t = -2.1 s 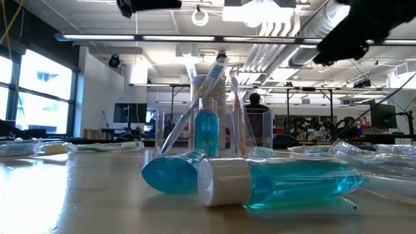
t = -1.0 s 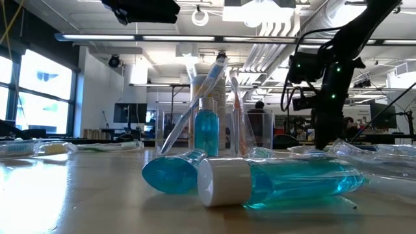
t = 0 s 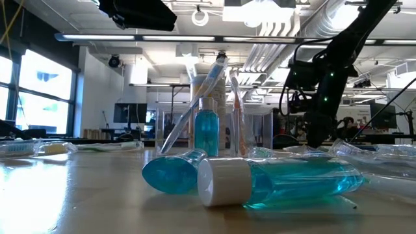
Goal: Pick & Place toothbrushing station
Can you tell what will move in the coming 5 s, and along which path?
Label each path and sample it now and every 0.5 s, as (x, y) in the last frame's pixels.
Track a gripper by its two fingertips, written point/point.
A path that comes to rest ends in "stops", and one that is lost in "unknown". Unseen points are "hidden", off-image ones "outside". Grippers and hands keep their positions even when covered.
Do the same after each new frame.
wrapped green toothbrush: (291, 152) (295, 111) (299, 69) (304, 27) (272, 48) (247, 70) (247, 83) (247, 95) (247, 107) stops
robot's left gripper: (175, 27)/(177, 19) (171, 33)/(173, 27) (171, 33)/(173, 27) (171, 33)/(174, 26) (171, 34)/(173, 28) (167, 41)/(168, 36) (167, 41)/(168, 36) (167, 41)/(168, 36) (165, 44)/(166, 38) stops
robot's right gripper: (314, 159)/(316, 157) (309, 150)/(309, 150) (294, 73)/(294, 73) (287, 1)/(287, 3) (253, 32)/(253, 33) (240, 54)/(241, 55) (237, 76)/(238, 78) (235, 82)/(239, 89) (245, 52)/(252, 58) (299, 25)/(310, 27) (333, 7)/(339, 18)

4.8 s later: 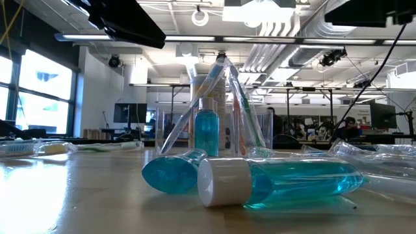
robot's right gripper: (325, 19)/(333, 24) (323, 14)/(332, 22) (322, 38)/(311, 53) (322, 117)/(328, 117) (365, 124)/(382, 116) (375, 137)/(394, 127) (394, 158)/(408, 142) (393, 161)/(402, 147) (394, 162)/(398, 156) (393, 160)/(394, 159) (385, 154)/(385, 154)

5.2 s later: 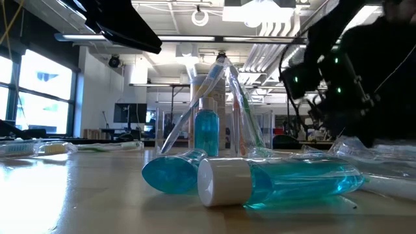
wrapped blue toothbrush: (353, 146) (338, 92) (275, 32) (253, 54) (255, 93) (247, 98) (239, 103) stops
robot's left gripper: (162, 50)/(162, 45) (162, 49)/(162, 44) (162, 49)/(162, 44) (163, 47)/(165, 41) (165, 44)/(167, 38) (165, 45)/(167, 39) (165, 45)/(166, 39) (167, 32)/(157, 19) (183, 62)/(175, 41) (194, 98)/(203, 77) (195, 136)/(218, 128)
robot's right gripper: (369, 144)/(369, 144) (307, 72)/(307, 72) outside (258, 24)/(258, 24) (253, 65)/(253, 66) (248, 85)/(248, 86) (248, 66)/(252, 76) outside/(287, 21) outside outside/(354, 1) outside

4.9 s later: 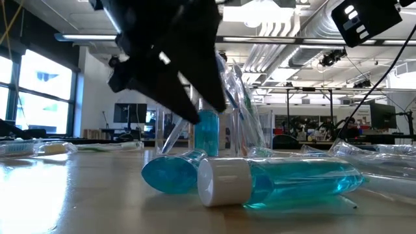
blue mouthwash bottle: (176, 172) (157, 172) (155, 173) (120, 177) (38, 185) (39, 185) (39, 185) (39, 185) (38, 186) (35, 187) (32, 189)
robot's left gripper: (195, 123)/(217, 114) (184, 168)/(208, 164) (158, 177)/(181, 174) (147, 180)/(159, 180) (159, 178)/(160, 178) (211, 31)/(211, 30) outside outside (135, 22)/outside (100, 155)/outside (112, 178)/(9, 217)

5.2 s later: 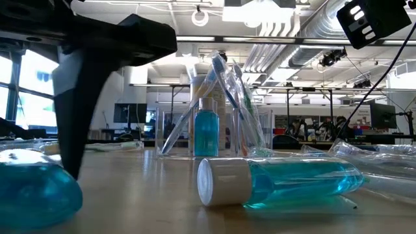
robot's left gripper: (95, 186)/(25, 212) (121, 129)/(107, 133) outside outside outside outside outside stops

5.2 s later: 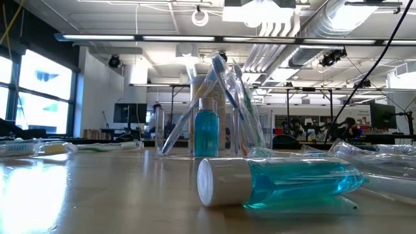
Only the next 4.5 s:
blue mouthwash bottle: hidden hidden hidden hidden (233, 1) (240, 17) (239, 48) (229, 59) (225, 56) (225, 64)
robot's right gripper: outside outside outside outside outside (256, 1)/(253, 3) (260, 56)/(254, 54) (248, 56)/(242, 50) (244, 44)/(236, 36) (240, 56)/(231, 49)

